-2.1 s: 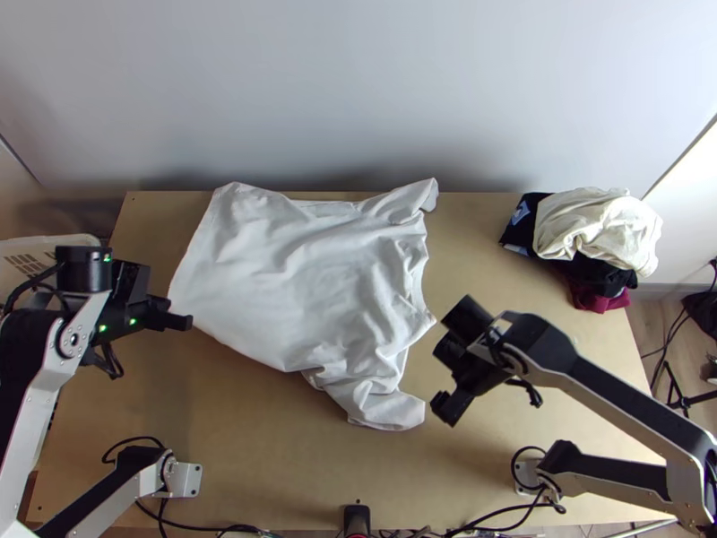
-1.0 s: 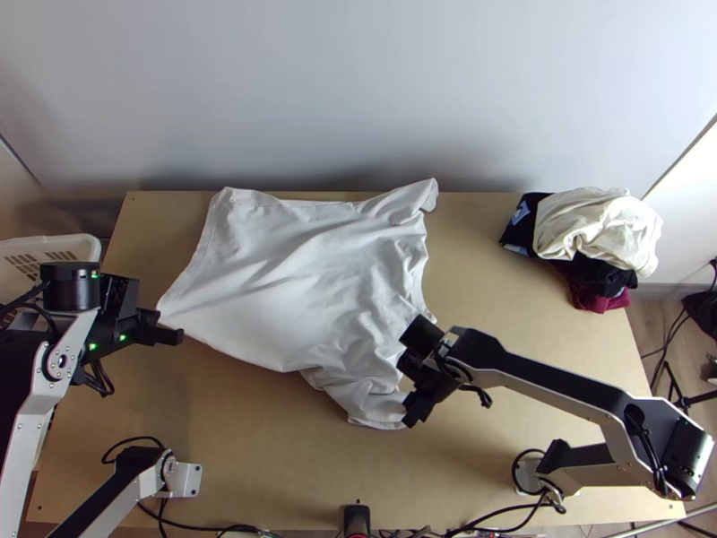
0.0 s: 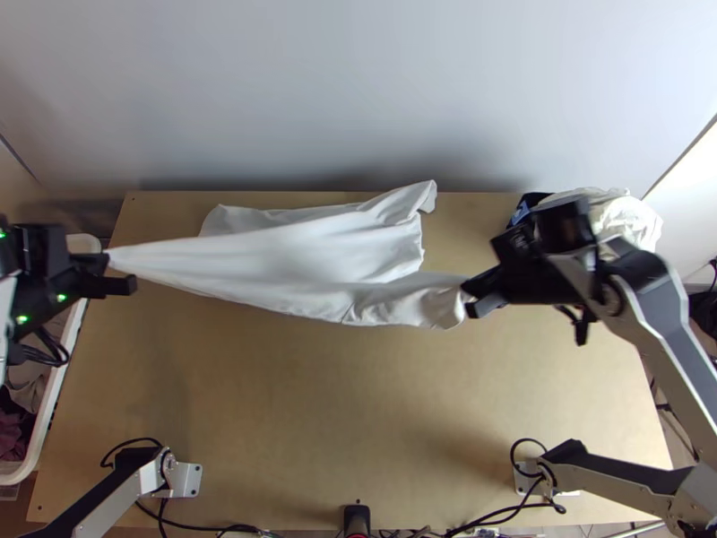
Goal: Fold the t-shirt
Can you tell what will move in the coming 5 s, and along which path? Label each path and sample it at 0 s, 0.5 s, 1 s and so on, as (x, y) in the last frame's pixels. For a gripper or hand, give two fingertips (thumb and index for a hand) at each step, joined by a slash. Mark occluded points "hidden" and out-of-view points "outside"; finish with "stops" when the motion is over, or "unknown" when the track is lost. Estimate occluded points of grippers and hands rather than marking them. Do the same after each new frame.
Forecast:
white t-shirt: (318, 263) (298, 254) (262, 238) (284, 272) (283, 252) (295, 283) (311, 331) (328, 379) (332, 392) (322, 367) (312, 341)
robot's left gripper: (107, 257)/(107, 257) (66, 223)/(66, 223) outside (64, 198)/(64, 198) (11, 170)/(11, 170) outside outside outside outside outside (18, 201)/(18, 201)
robot's right gripper: (462, 286)/(462, 286) (505, 228)/(507, 227) (559, 158)/(560, 158) (566, 148)/(567, 147) (635, 116)/(636, 116) outside outside outside outside outside (620, 198)/(621, 197)

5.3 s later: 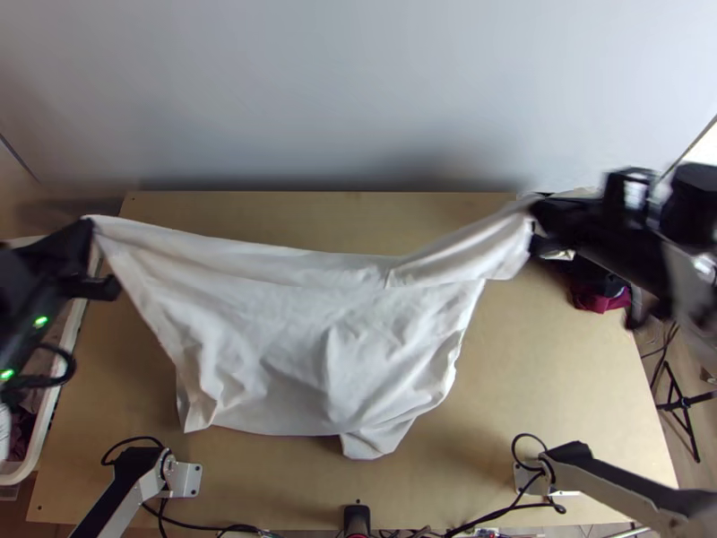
white t-shirt: (306, 326) (309, 321) (309, 311) (308, 286) (310, 281) (311, 283) stops
robot's left gripper: (93, 218)/(93, 218) (135, 215)/(135, 215) (153, 202)/(153, 202) (164, 180)/(164, 180) (179, 174)/(179, 174) (191, 193)/(196, 193) (159, 213)/(191, 210) (152, 312)/(188, 314) (166, 362)/(198, 368) (182, 374)/(203, 378) (198, 370)/(199, 370)
robot's right gripper: (525, 199)/(526, 199) (472, 187)/(473, 187) (459, 168)/(460, 168) (457, 149)/(458, 149) (452, 159)/(453, 159) (443, 171)/(453, 170) (433, 161)/(469, 157) (423, 202)/(463, 191) (422, 266)/(461, 249) (409, 296)/(445, 273) (400, 320)/(433, 292)

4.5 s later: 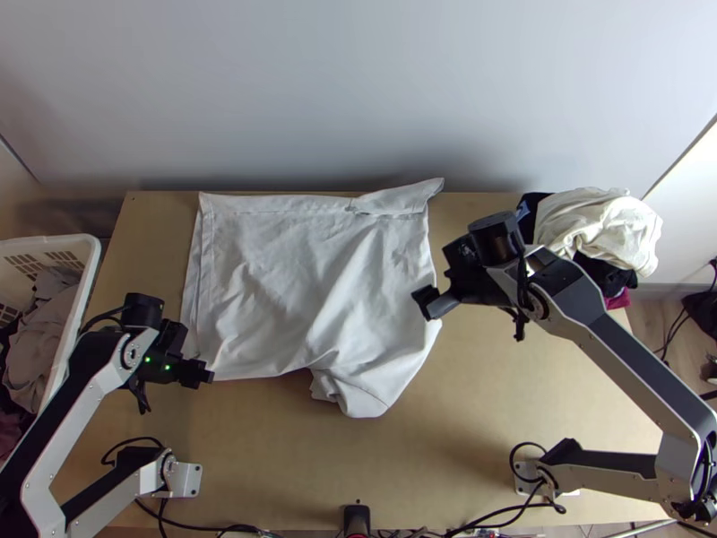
robot's left gripper: (182, 374)/(203, 378) (198, 370)/(199, 370) (184, 328)/(184, 328) (168, 312)/(168, 312) (168, 317)/(168, 317) (168, 320)/(168, 320) (168, 322)/(168, 322) stops
robot's right gripper: (409, 296)/(445, 273) (400, 320)/(433, 292) (367, 379)/(389, 342) (331, 409)/(344, 368) (319, 426)/(323, 383) (328, 408)/(328, 371) (323, 399)/(323, 359) (324, 414)/(318, 375) (324, 410)/(319, 382) (328, 396)/(325, 382) (325, 368)/(325, 367)

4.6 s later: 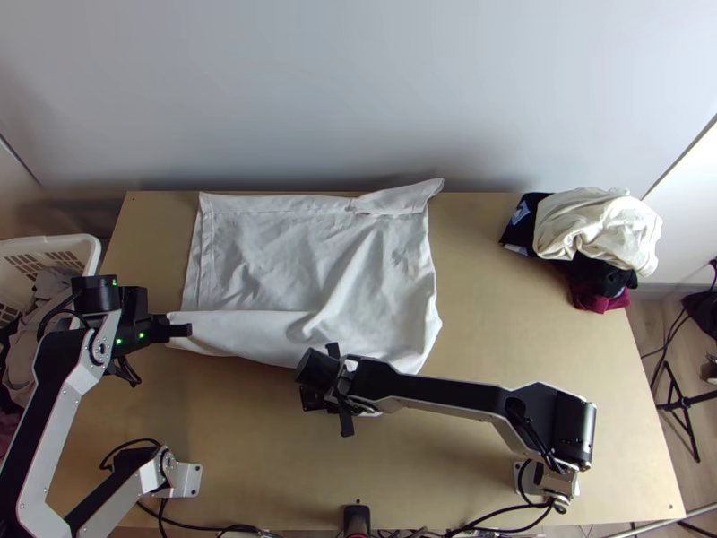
white t-shirt: (311, 285) (312, 279) (313, 273) (318, 272) (326, 295) (330, 318) (331, 323) (332, 329) stops
robot's left gripper: (168, 324)/(168, 324) (166, 326)/(166, 326) (153, 319)/(153, 319) (140, 314)/(140, 314) (149, 342)/(149, 342) (154, 377)/(154, 377) (160, 398)/(160, 398) (125, 361)/(162, 371) (140, 280)/(175, 276) (177, 257)/(208, 252) (194, 266)/(222, 262)
robot's right gripper: (326, 390)/(325, 384) (331, 364)/(331, 363) (375, 337)/(376, 336) (411, 330)/(411, 329) (420, 381)/(420, 380) (417, 425)/(418, 424) (410, 452)/(410, 451) (390, 438)/(399, 394) (417, 352)/(437, 319) (430, 333)/(454, 308) (430, 330)/(455, 307)

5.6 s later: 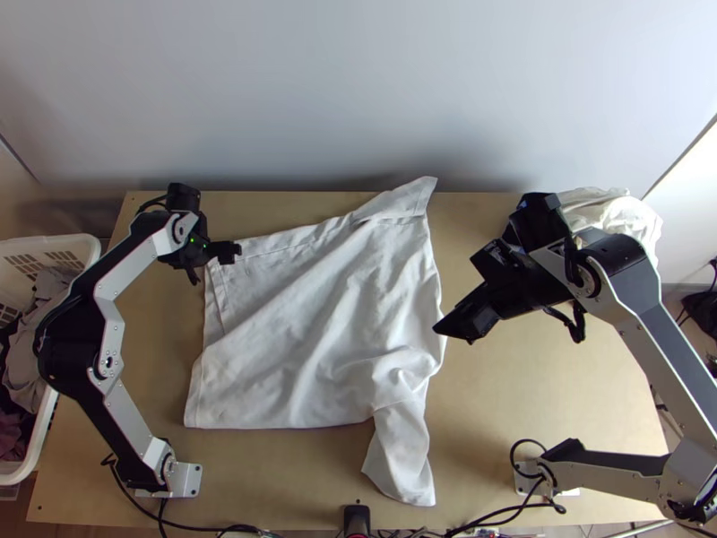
white t-shirt: (332, 330) (332, 330) (332, 330) (332, 330) (332, 330) (332, 330) (332, 330) (331, 329) (328, 326) (323, 321) (320, 319)
robot's left gripper: (202, 265)/(229, 263) (205, 266)/(232, 264) (204, 268)/(230, 267) (206, 269)/(229, 268) (209, 271)/(226, 270) (210, 269)/(220, 269) (210, 266)/(219, 265) (212, 262)/(212, 261) (202, 233)/(203, 233) (195, 209)/(196, 209) (199, 200)/(199, 200)
robot's right gripper: (431, 332)/(456, 309) (431, 331)/(456, 309) (431, 331)/(456, 308) (431, 331)/(456, 308) (431, 331)/(456, 308) (431, 330)/(456, 308) (430, 331)/(456, 308) (428, 326)/(454, 304) (418, 249)/(447, 232) (404, 227)/(428, 207) (397, 225)/(417, 204)

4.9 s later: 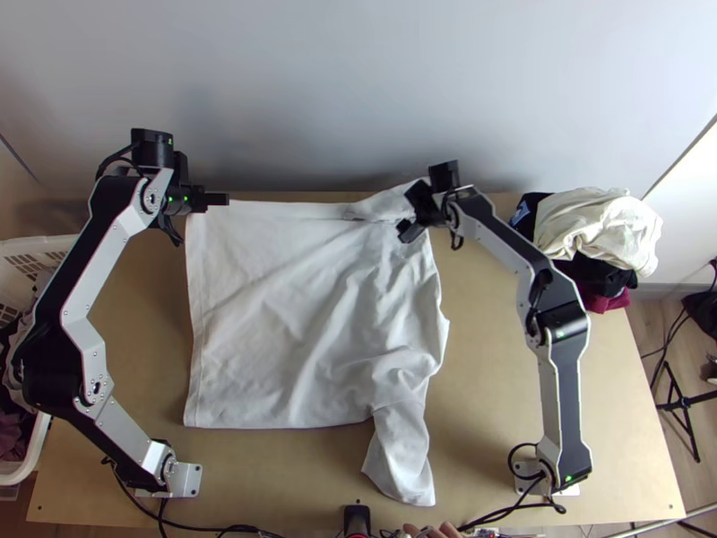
human hand: (406, 527)/(429, 530) (417, 536)/(431, 530) outside outside (410, 525)/(429, 527) (414, 527)/(430, 526) (418, 536)/(431, 531) outside outside outside outside
robot's left gripper: (198, 200)/(198, 200) (200, 200)/(200, 200) (197, 200)/(197, 200) (196, 199)/(196, 200) (195, 200)/(196, 200) (196, 200)/(197, 200) (193, 198)/(193, 198) (190, 197)/(191, 197) (184, 198)/(185, 198) (187, 190)/(187, 190) (211, 207)/(211, 207)
robot's right gripper: (398, 225)/(419, 204) (401, 215)/(406, 210) (403, 214)/(412, 205) (393, 234)/(410, 213) (398, 227)/(411, 209) (405, 216)/(412, 207) (406, 206)/(406, 206) (394, 193)/(394, 193) (395, 177)/(395, 177) stops

